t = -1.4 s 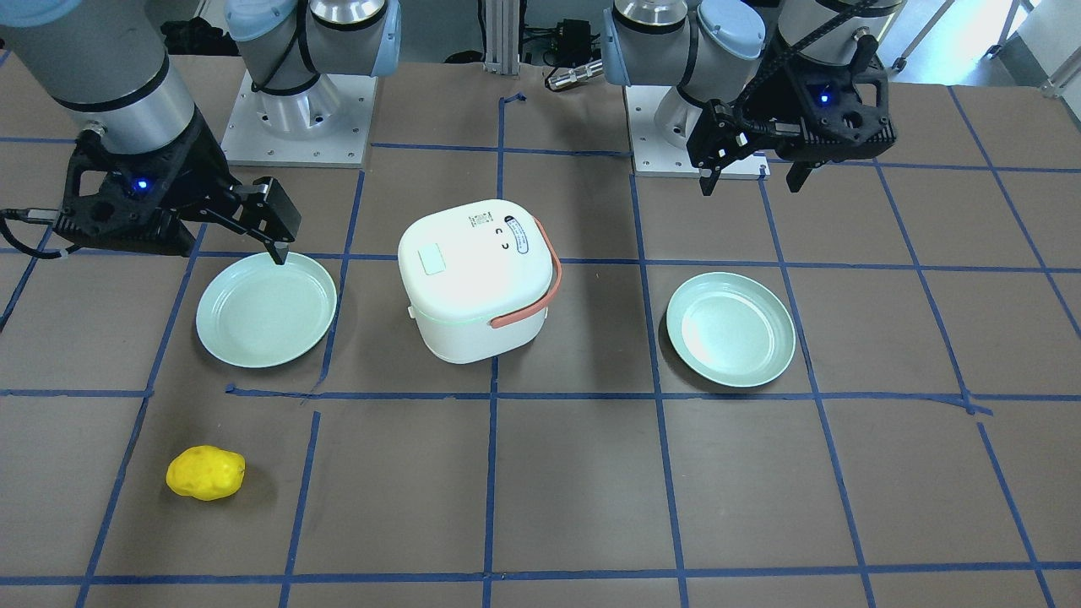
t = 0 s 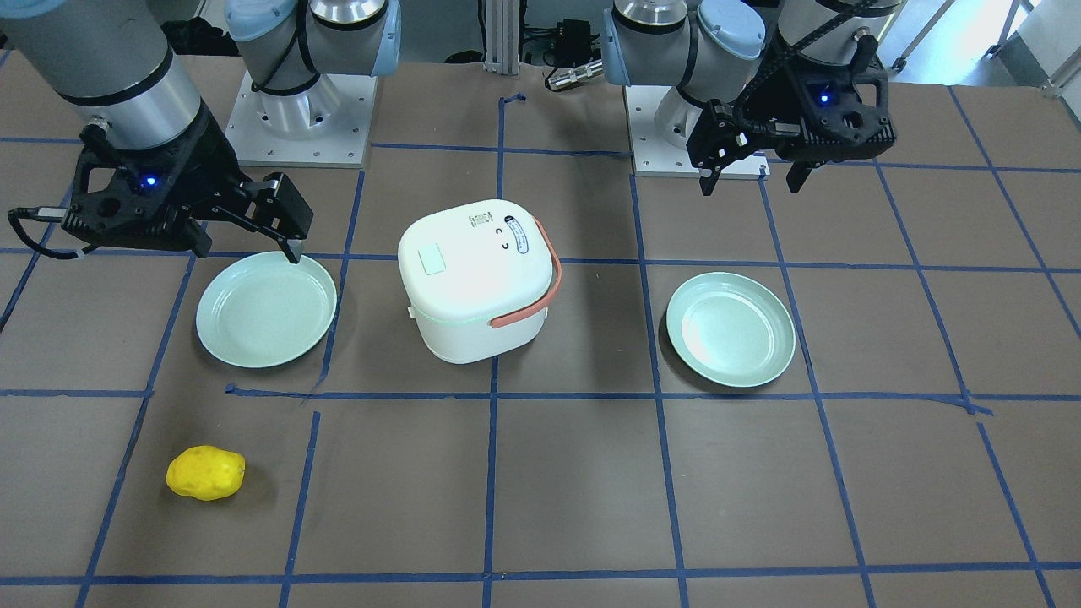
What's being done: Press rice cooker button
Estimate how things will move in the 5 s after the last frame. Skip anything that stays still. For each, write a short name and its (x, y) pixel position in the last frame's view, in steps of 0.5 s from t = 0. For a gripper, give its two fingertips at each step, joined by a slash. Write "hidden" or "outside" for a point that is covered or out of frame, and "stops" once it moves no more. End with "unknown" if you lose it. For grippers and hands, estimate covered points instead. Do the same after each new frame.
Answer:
robot's right gripper: (294, 256)/(209, 250) (298, 254)/(213, 249) (329, 252)/(255, 250) (381, 257)/(353, 259) (405, 256)/(405, 256) (421, 254)/(421, 254) (427, 257)/(427, 257) (428, 258)/(428, 258) (431, 259)/(431, 259) (440, 254)/(440, 254) (442, 250)/(409, 249)

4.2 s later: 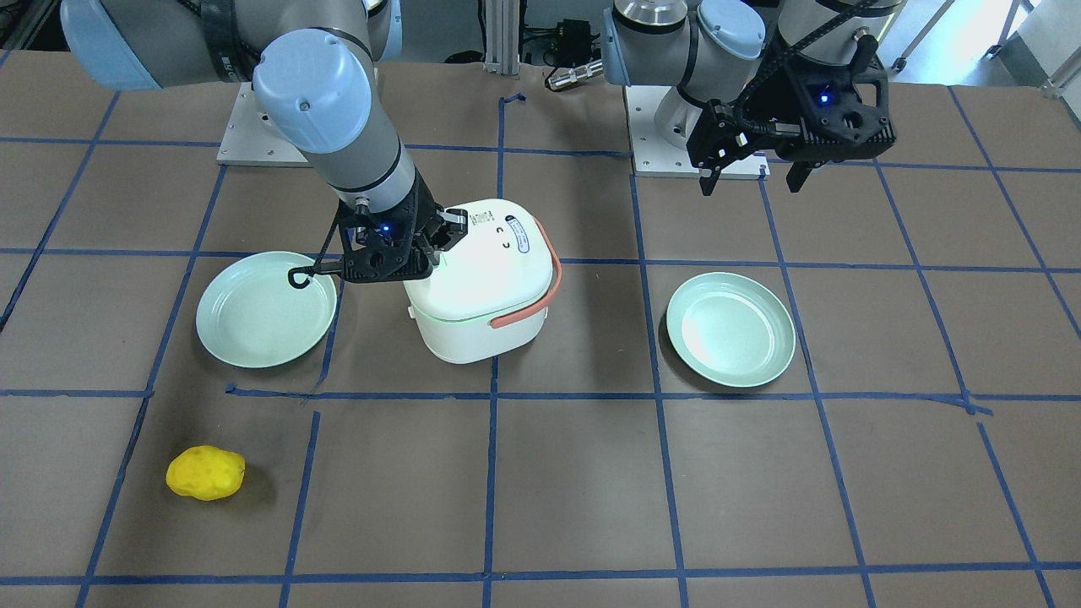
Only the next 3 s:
robot's right gripper: (434, 258)/(434, 258) (443, 250)/(439, 250) (429, 253)/(369, 249) (376, 259)/(289, 254) (320, 245)/(230, 242) (275, 239)/(182, 235) (261, 236)/(169, 230)

